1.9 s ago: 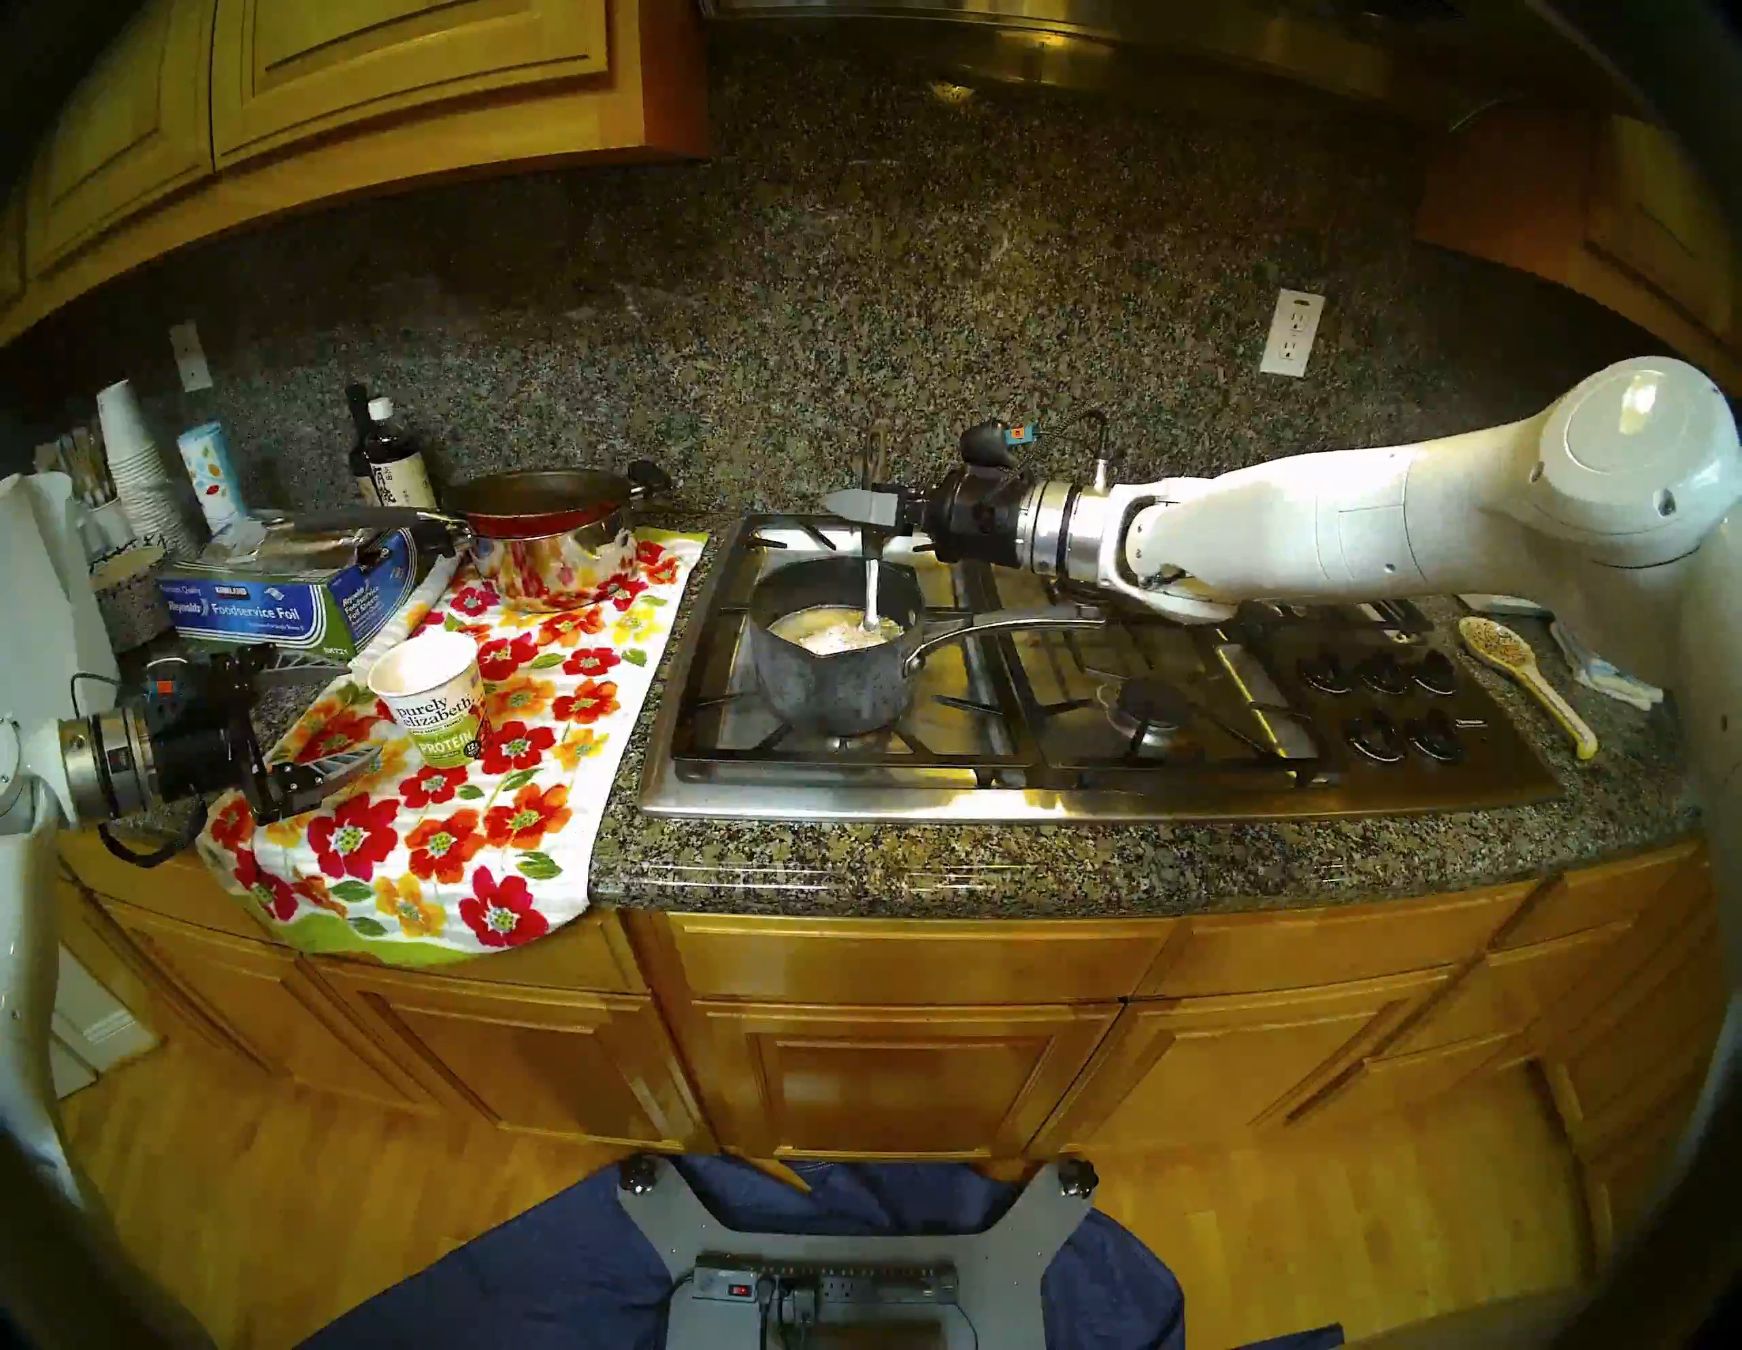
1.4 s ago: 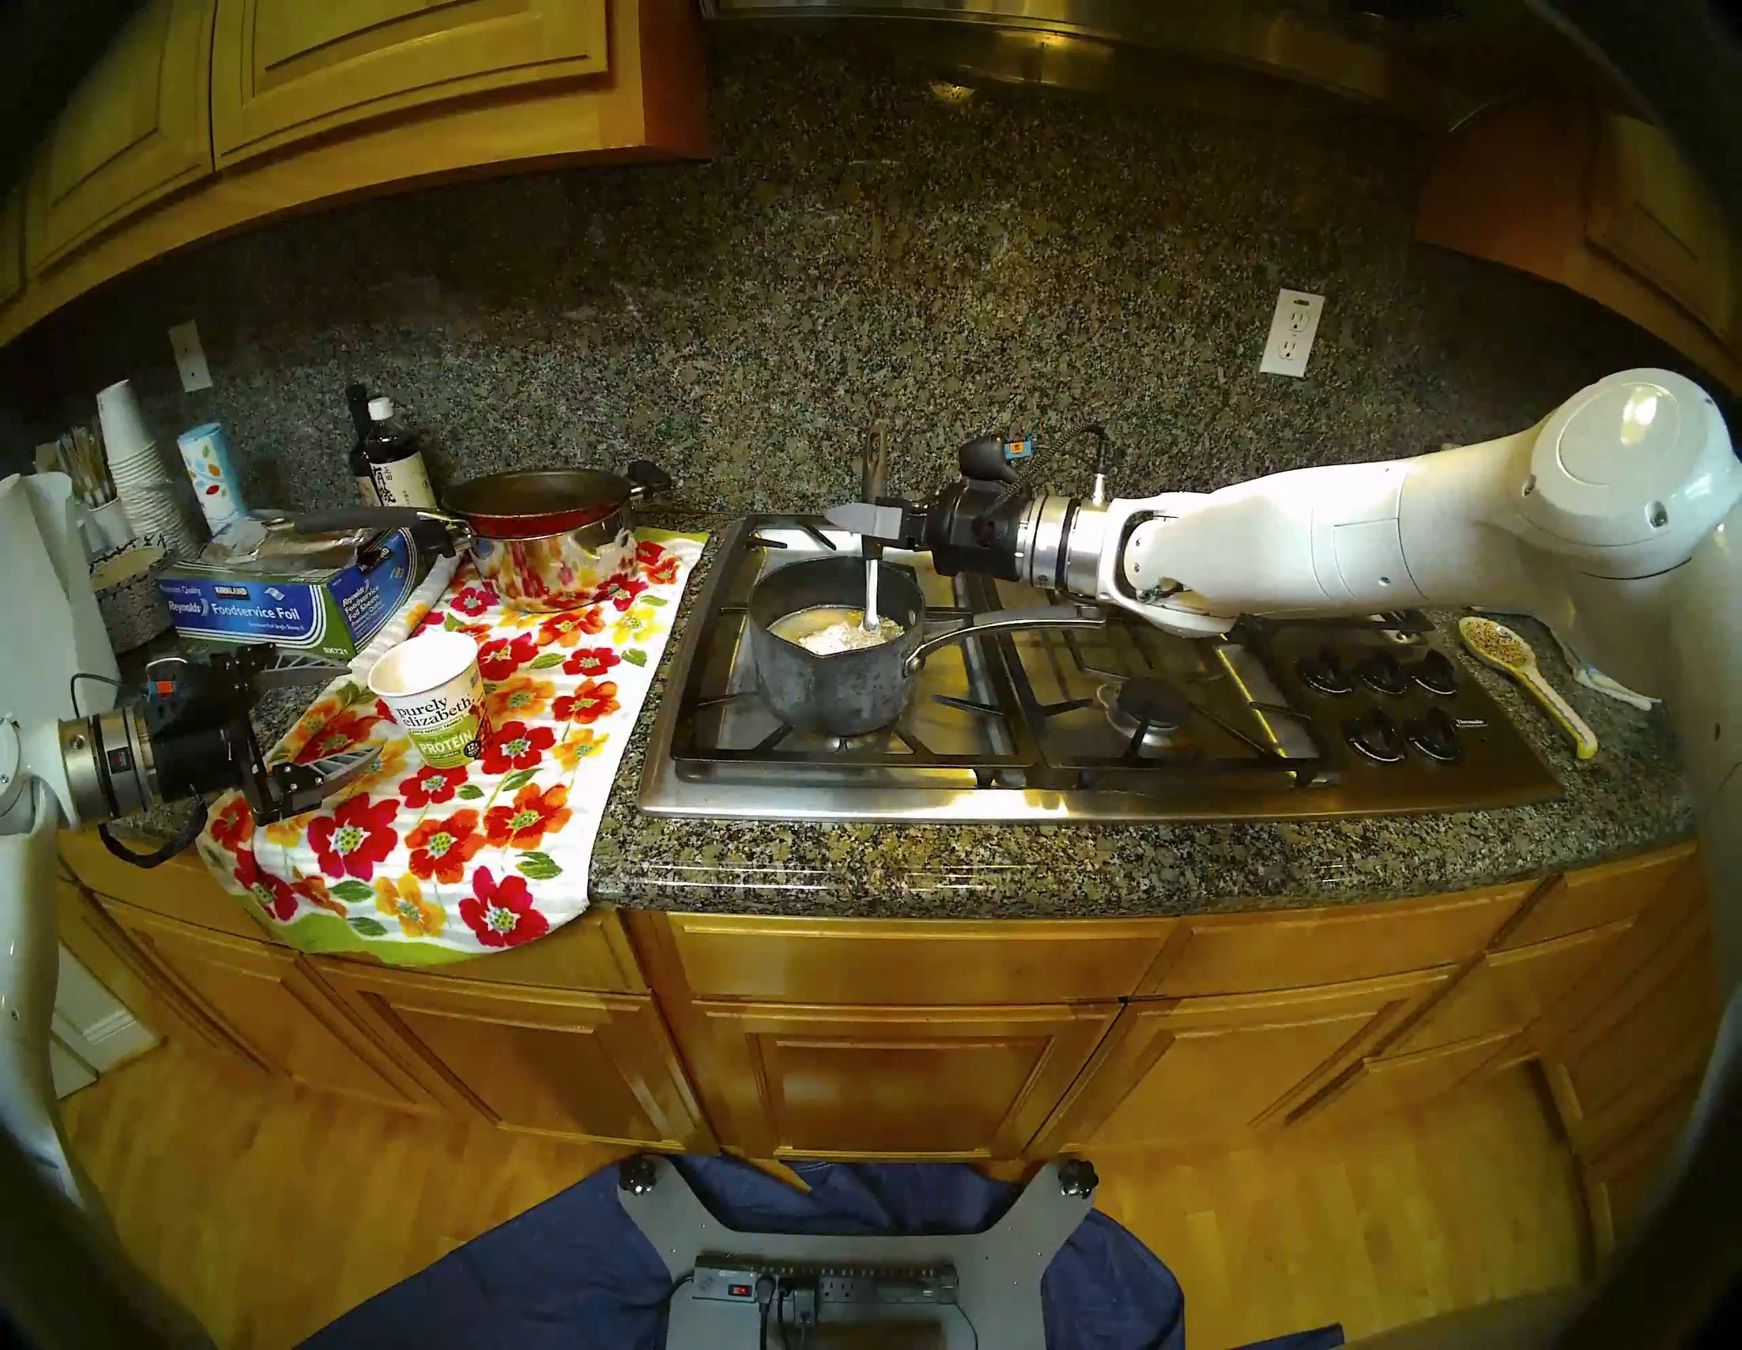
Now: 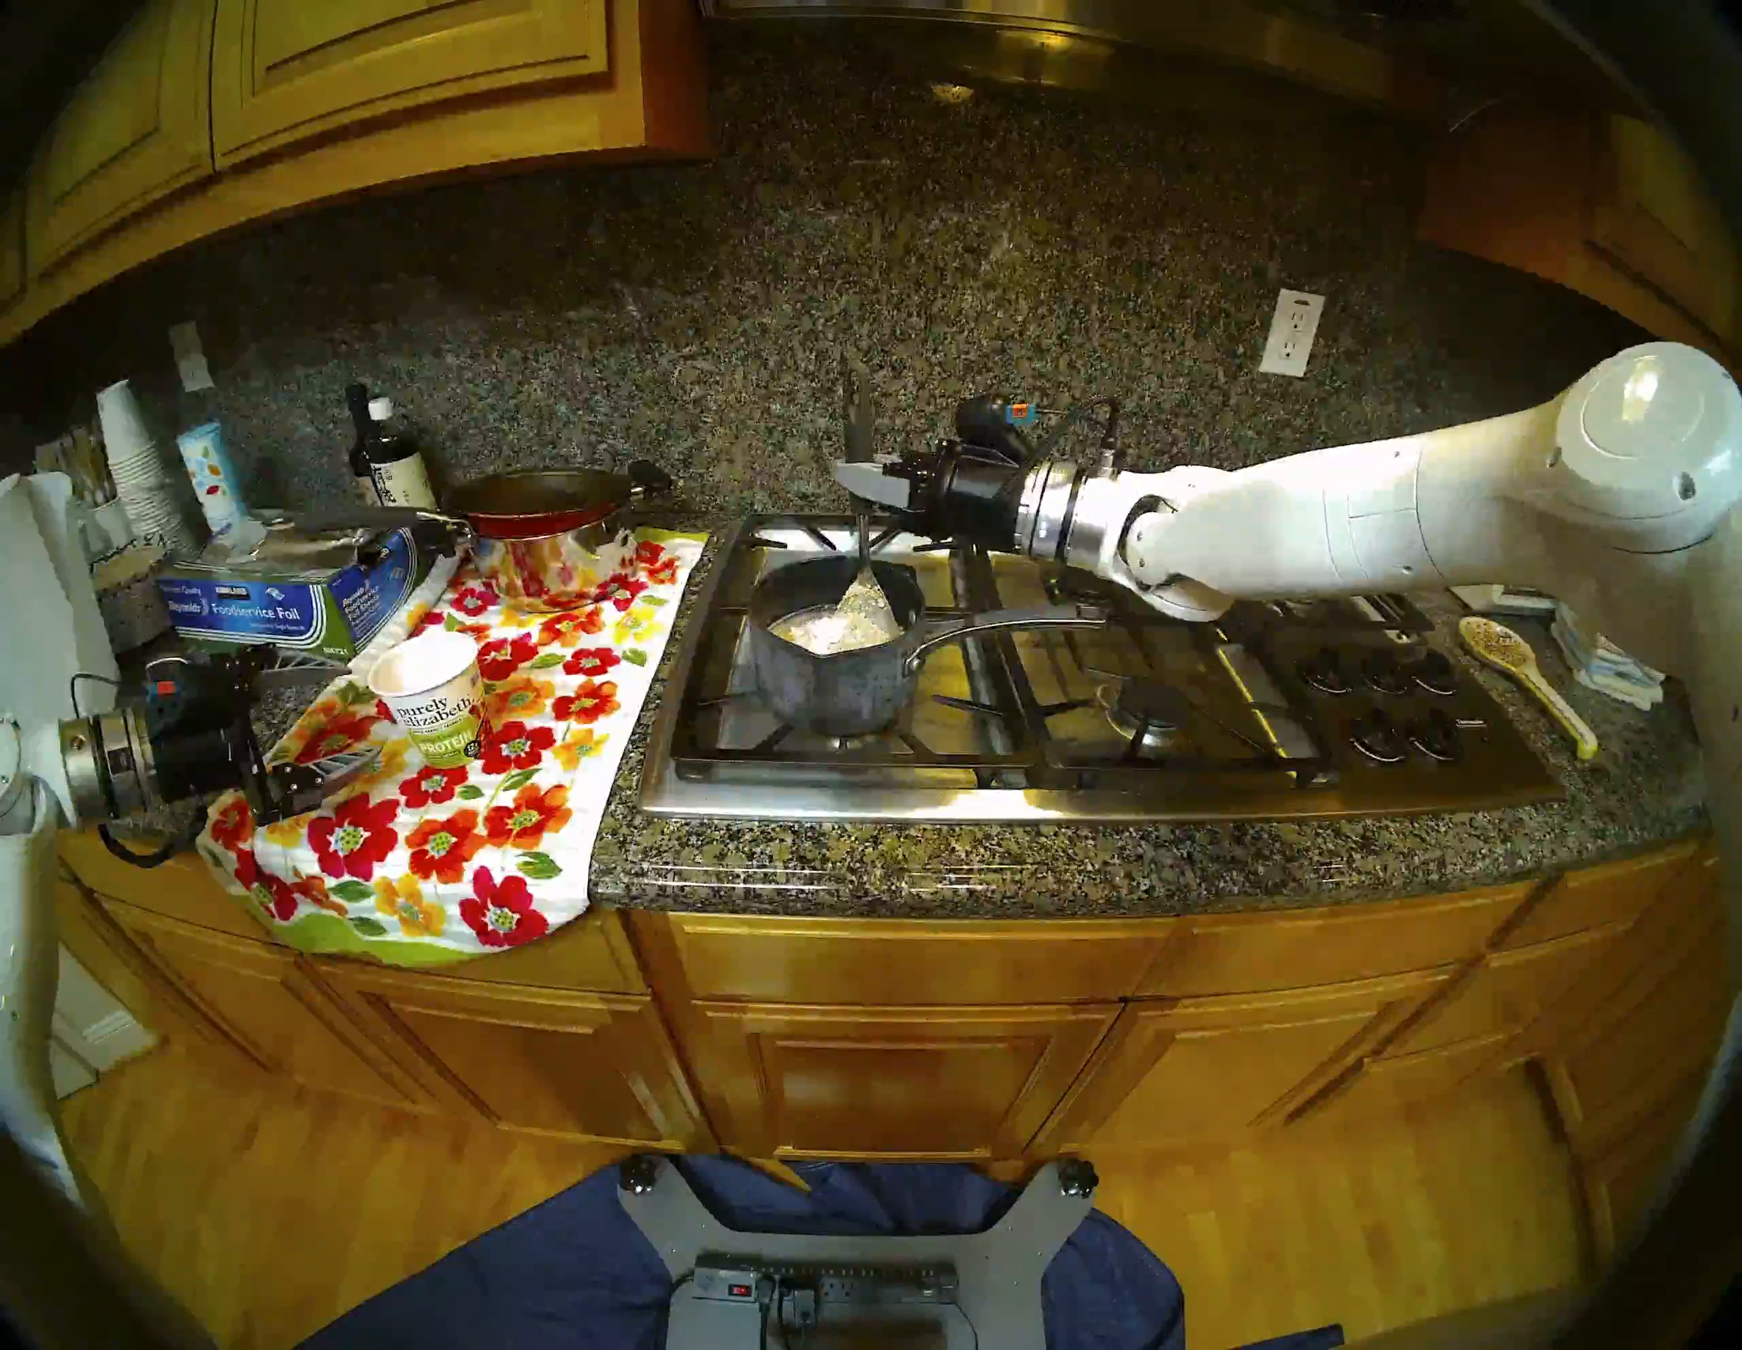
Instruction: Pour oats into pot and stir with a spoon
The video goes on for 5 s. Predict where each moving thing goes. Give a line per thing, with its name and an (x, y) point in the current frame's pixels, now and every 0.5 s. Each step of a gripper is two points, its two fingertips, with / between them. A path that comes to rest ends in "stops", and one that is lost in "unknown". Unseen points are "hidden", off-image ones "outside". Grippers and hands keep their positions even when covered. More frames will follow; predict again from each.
metal spoon with black handle: (863, 534) (865, 527) (864, 521) (860, 517) (855, 512) (838, 505) (828, 500) (843, 504) (867, 517) (849, 516) (830, 511)
robot's right gripper: (873, 474)/(871, 475) (873, 471)/(871, 473) (881, 457)/(880, 459) (878, 455)/(877, 457) (865, 453)/(864, 456) (834, 435)/(832, 438) (826, 441)/(824, 443) (863, 444)/(862, 446) (900, 473)/(899, 475) (861, 453)/(860, 456) (808, 445)/(807, 447)

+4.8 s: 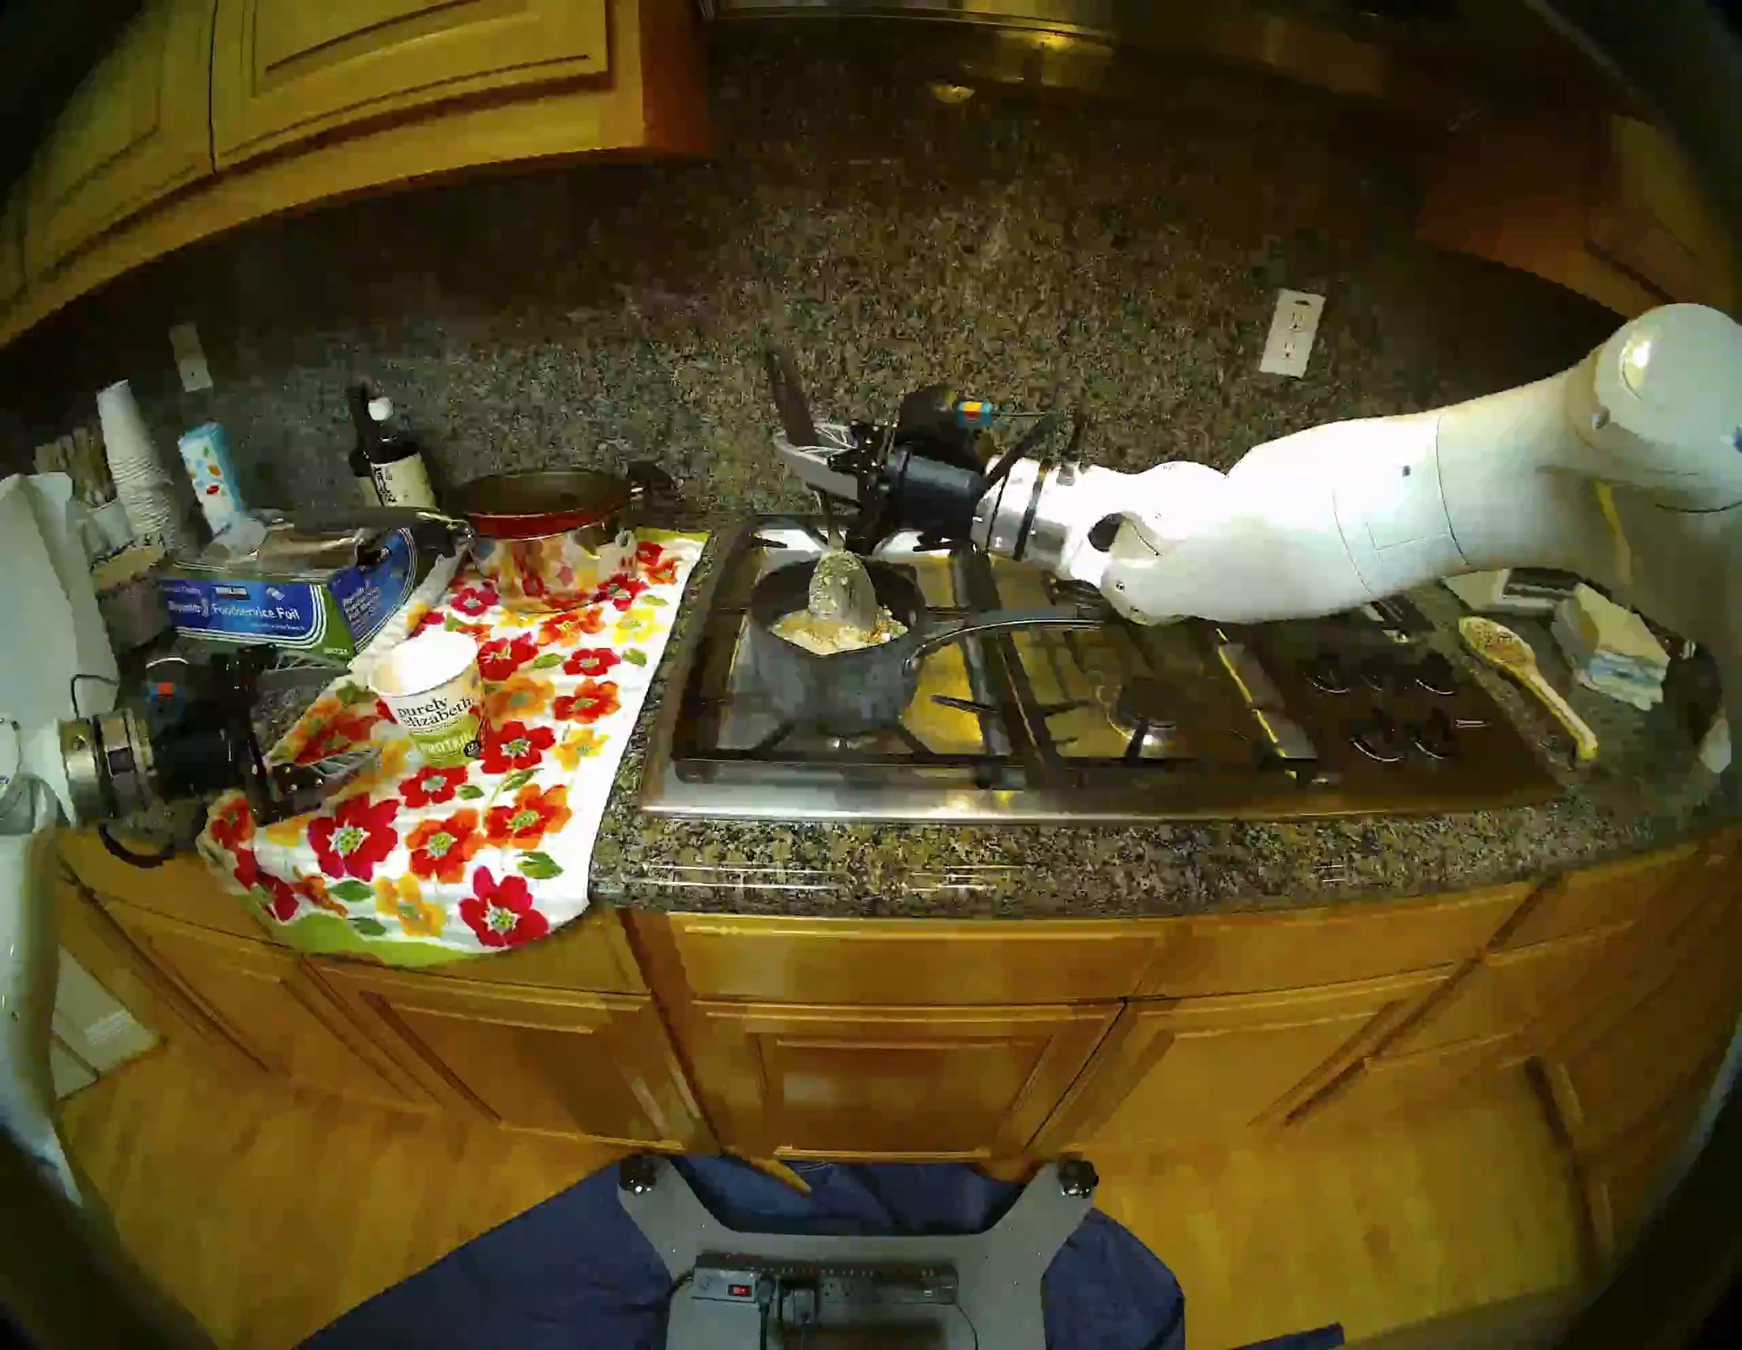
metal spoon with black handle: (822, 509) (842, 514) (863, 519) (872, 522) (827, 513) (818, 521) (864, 541) (872, 531) (835, 523) (800, 523) (859, 534)
robot's right gripper: (822, 449)/(820, 451) (811, 450)/(809, 452) (884, 489)/(883, 491) (887, 457)/(886, 459) (823, 455)/(822, 457) (801, 452)/(800, 454) (894, 496)/(893, 498) (889, 473)/(888, 475) (818, 461)/(817, 463) (797, 470)/(796, 472) (872, 488)/(870, 490)

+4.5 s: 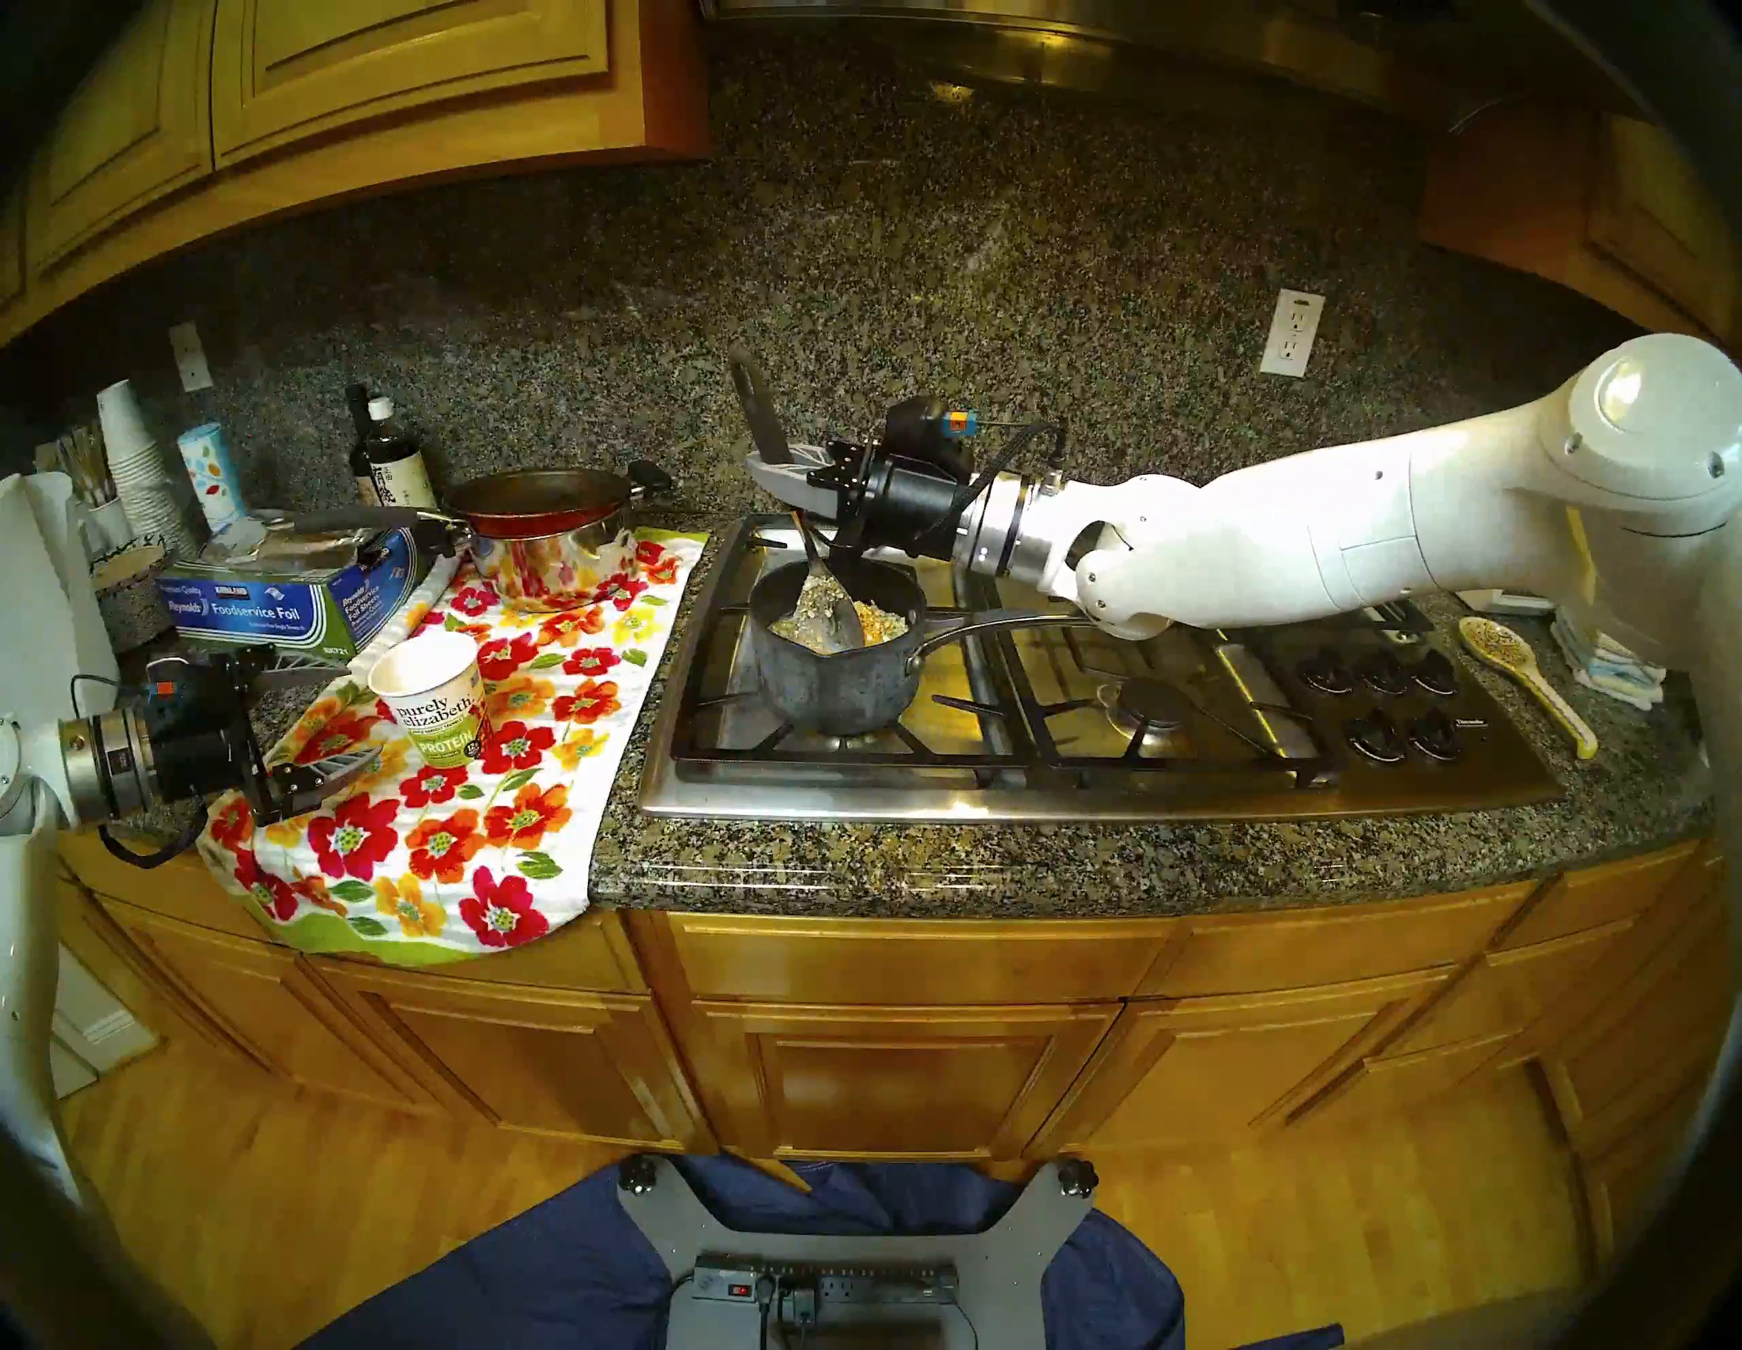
metal spoon with black handle: (800, 523) (859, 534) (844, 535) (810, 534) (813, 534) (873, 536) (856, 525) (808, 525) (828, 520) (866, 513) (809, 505)
robot's right gripper: (797, 470)/(796, 472) (872, 488)/(870, 490) (863, 463)/(862, 465) (799, 459)/(798, 461) (810, 499)/(808, 501) (901, 487)/(899, 489) (862, 472)/(861, 474) (792, 469)/(792, 470) (854, 489)/(853, 491) (882, 458)/(881, 459) (810, 441)/(810, 443)

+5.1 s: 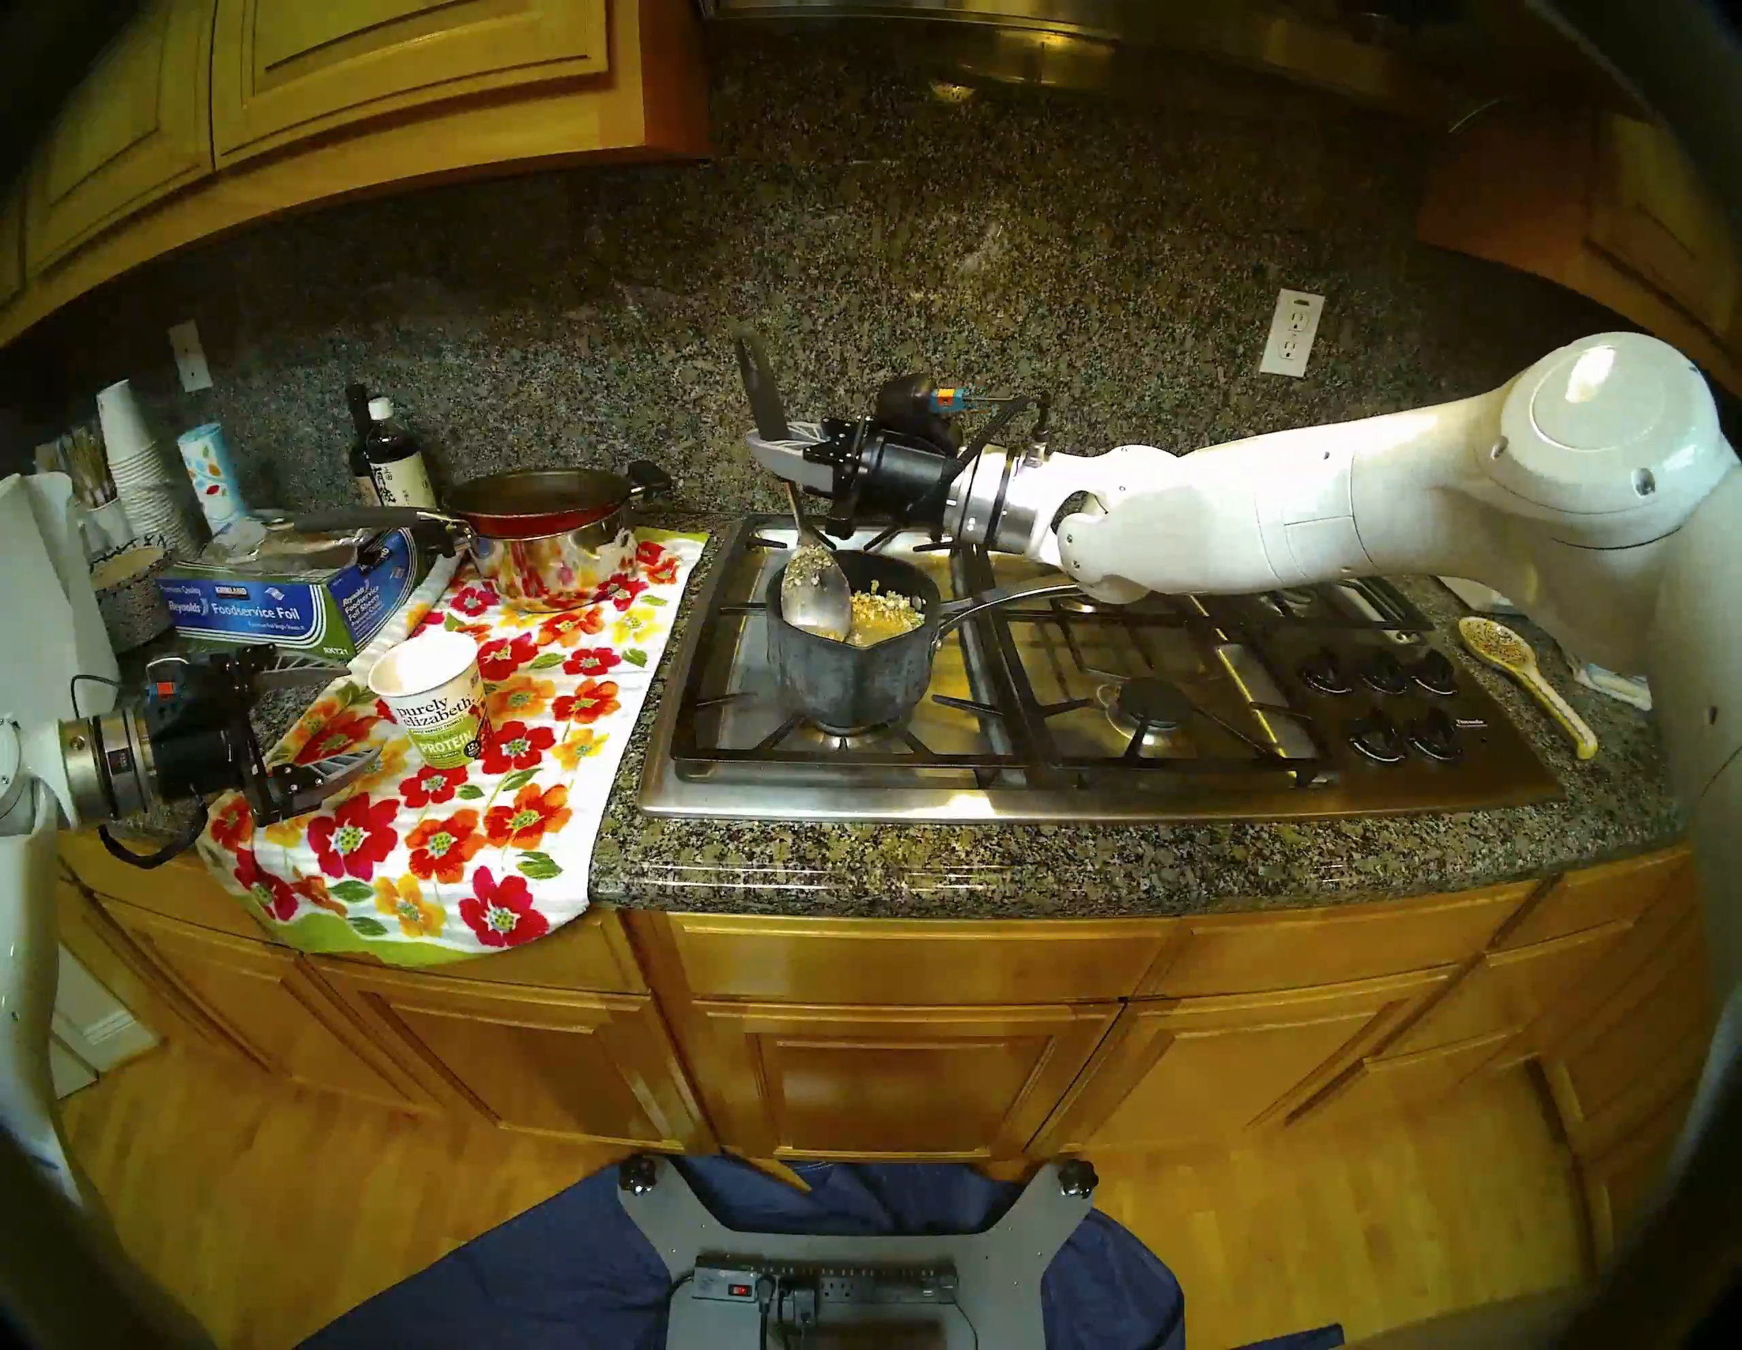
metal spoon with black handle: (795, 504) (829, 511) (864, 518) (874, 522) (857, 524) (855, 531) (851, 533) (846, 535) stops
robot's right gripper: (795, 446)/(795, 447) (822, 496)/(821, 497) (912, 492)/(911, 494) (890, 475)/(889, 476) (859, 483)/(859, 484) (874, 490)/(873, 492) (854, 496)/(853, 497) (844, 509)/(844, 509) (848, 510)/(847, 511) (849, 515)/(848, 516) (863, 511)/(843, 533)

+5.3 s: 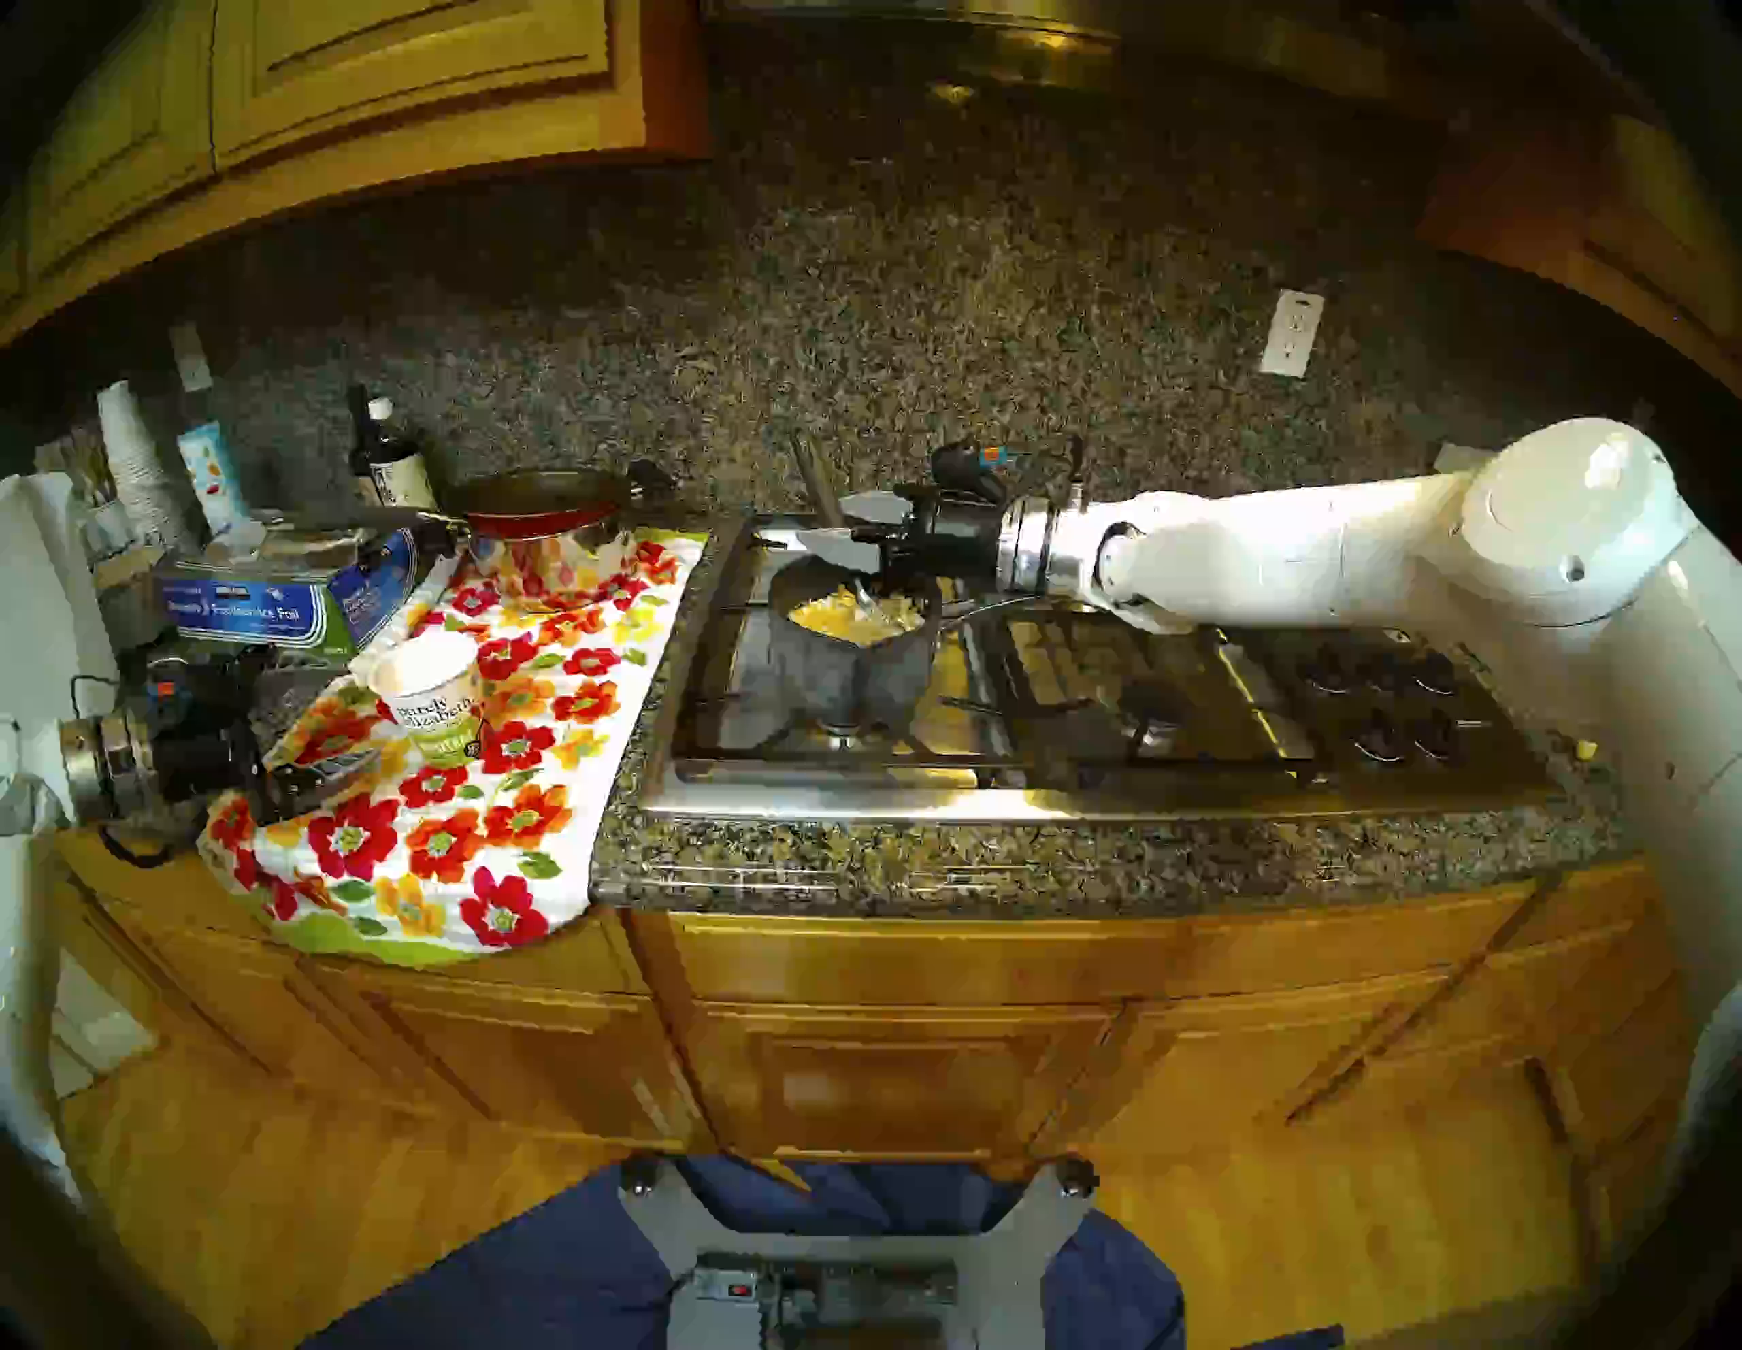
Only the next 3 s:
robot's right gripper: (867, 511)/(842, 540) (885, 498)/(860, 526) (908, 476)/(883, 501) (955, 460)/(927, 479) (992, 445)/(963, 460) (1022, 427)/(996, 440) (1035, 421)/(1006, 432)

